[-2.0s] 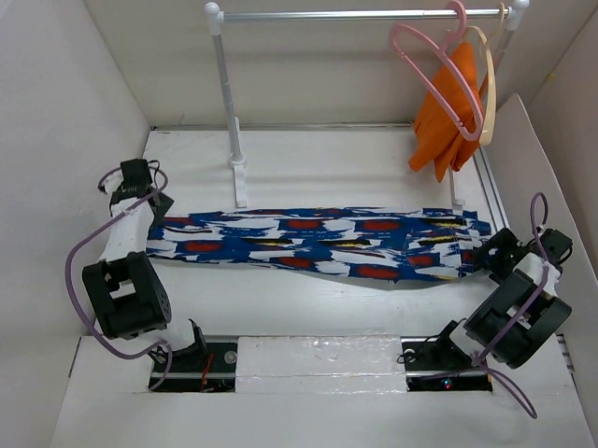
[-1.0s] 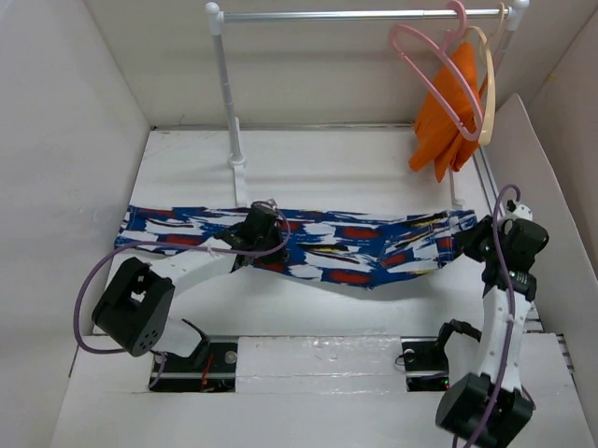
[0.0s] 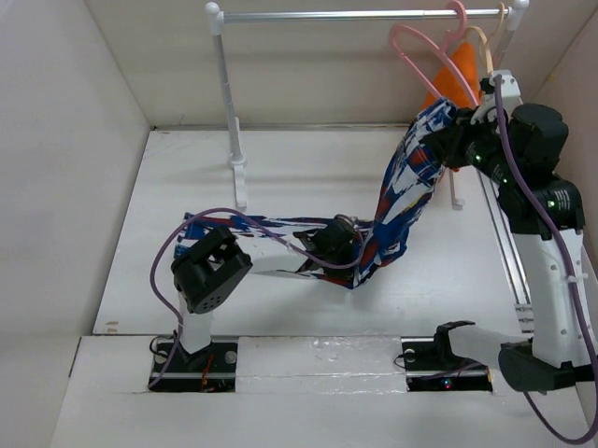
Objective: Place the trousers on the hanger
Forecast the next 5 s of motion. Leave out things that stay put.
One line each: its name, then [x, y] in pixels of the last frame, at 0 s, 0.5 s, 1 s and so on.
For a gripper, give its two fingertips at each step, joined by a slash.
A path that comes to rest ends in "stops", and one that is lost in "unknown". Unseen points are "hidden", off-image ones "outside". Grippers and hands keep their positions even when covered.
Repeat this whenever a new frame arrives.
blue patterned trousers: [336, 226] [341, 222] [301, 233] [270, 253] [265, 258] stops
robot's left gripper: [352, 278]/[355, 278] [327, 258]/[335, 257] [204, 187]/[212, 177] [165, 195]/[173, 184] [241, 234]/[251, 227] [196, 247]/[203, 237] [229, 183]/[232, 182] [327, 216]/[334, 217] [319, 236]/[326, 237] stops
robot's right gripper: [426, 134]/[429, 134] [385, 132]/[387, 131] [277, 167]/[279, 165] [200, 252]/[212, 234] [319, 237]/[319, 237] [345, 282]/[345, 282] [344, 197]/[344, 197] [448, 87]/[466, 80] [458, 92]/[474, 86] [458, 106]/[474, 101] [464, 103]/[464, 103]

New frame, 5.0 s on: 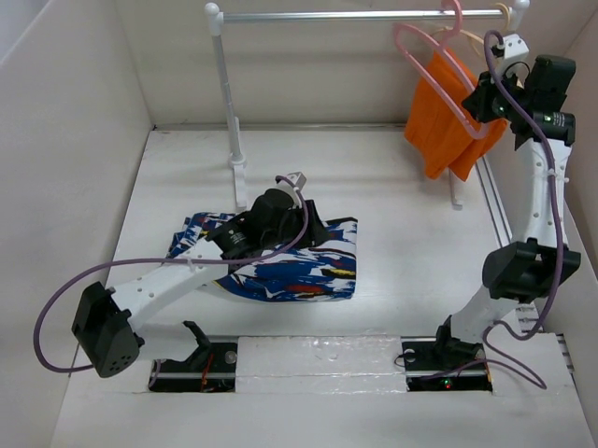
blue patterned trousers: [266, 258] [266, 258] [266, 258] [266, 258] [266, 258] [266, 258] [266, 258] [266, 258] [266, 258] [294, 249] [322, 244]
pink plastic hanger: [443, 71] [448, 76] [403, 133] [396, 163] [383, 165] [357, 233] [351, 253] [354, 261] [353, 261] [343, 258] [330, 257]
robot's left gripper: [318, 235]/[330, 235] [338, 178]/[359, 177] [375, 169]/[396, 165] [388, 163]/[408, 157] [396, 178]/[400, 177] [368, 248]/[371, 247] [358, 264]/[361, 263] [361, 269]/[364, 269] [356, 268]/[359, 267] [350, 261]/[353, 260] [331, 260]/[334, 260]
robot's right gripper: [463, 100]/[464, 100] [464, 110]/[464, 110] [425, 164]/[426, 164] [406, 190]/[406, 190] [393, 217]/[415, 207] [397, 236]/[397, 236] [358, 252]/[361, 251] [352, 250]/[358, 248] [343, 253]/[352, 252] [361, 231]/[361, 231] [411, 232]/[411, 232]

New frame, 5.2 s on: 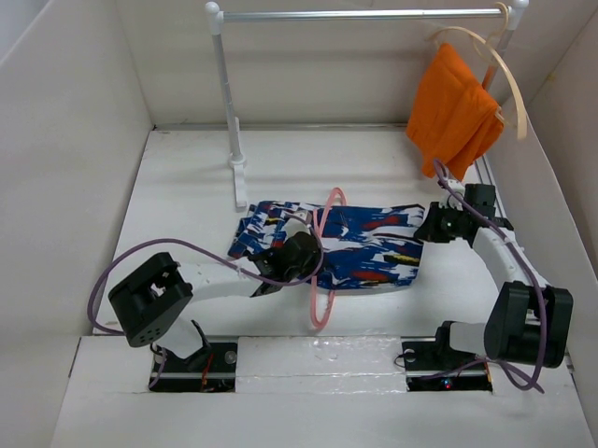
blue patterned trousers: [331, 244] [333, 240] [331, 219] [330, 189] [335, 191] [335, 192] [337, 193] [346, 180] [359, 156] [388, 110] [400, 114]
pink plastic hanger: [324, 257] [320, 249] [322, 222] [324, 189] [327, 189] [329, 188] [339, 184] [352, 161] [368, 121] [414, 74] [424, 76]
robot's left gripper: [322, 260]/[326, 259] [324, 251]/[327, 251] [328, 226]/[331, 226] [334, 190]/[338, 190] [336, 195]/[339, 195] [332, 194]/[336, 193] [320, 161]/[341, 157] [293, 143]/[316, 139] [285, 191]/[307, 187] [290, 202]/[311, 198] [286, 205]/[308, 201]
robot's right gripper: [417, 234]/[417, 234] [416, 232]/[416, 232] [404, 220]/[421, 217] [337, 243]/[348, 228] [310, 239]/[324, 228] [307, 236]/[311, 234] [324, 229]/[328, 227] [365, 166]/[368, 166] [382, 128]/[385, 128] [437, 89]/[439, 91] [460, 79]/[462, 81]

